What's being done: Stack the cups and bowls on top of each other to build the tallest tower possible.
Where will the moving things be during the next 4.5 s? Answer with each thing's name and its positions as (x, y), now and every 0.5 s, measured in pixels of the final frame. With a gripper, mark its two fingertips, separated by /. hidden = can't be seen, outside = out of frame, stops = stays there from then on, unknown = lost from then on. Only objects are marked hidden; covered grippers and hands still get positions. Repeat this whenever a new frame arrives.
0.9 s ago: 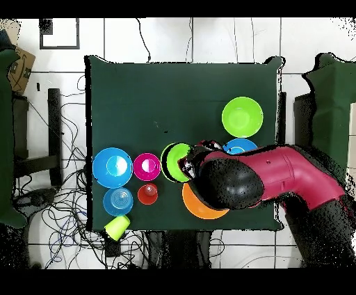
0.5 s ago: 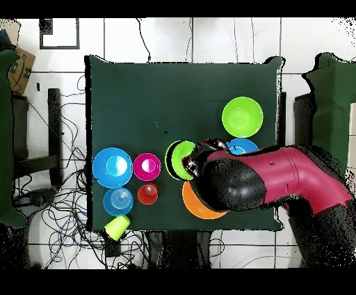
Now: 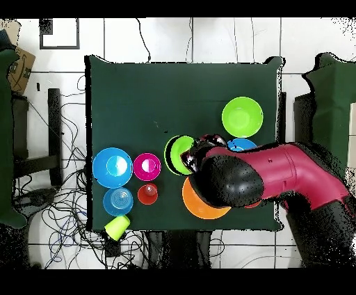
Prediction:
small green bowl: (184, 155) (178, 144) (173, 138) (170, 134) (163, 137) (160, 135) (168, 132) (176, 130) (175, 128) (172, 129)
gripper: (196, 144)/(196, 144) (189, 132)/(189, 132) (185, 127)/(185, 127) (183, 123)/(183, 123) (175, 127)/(175, 127) (171, 126)/(171, 126) (178, 123)/(178, 123) (188, 121)/(188, 121) (187, 119)/(187, 119) (182, 120)/(182, 120)

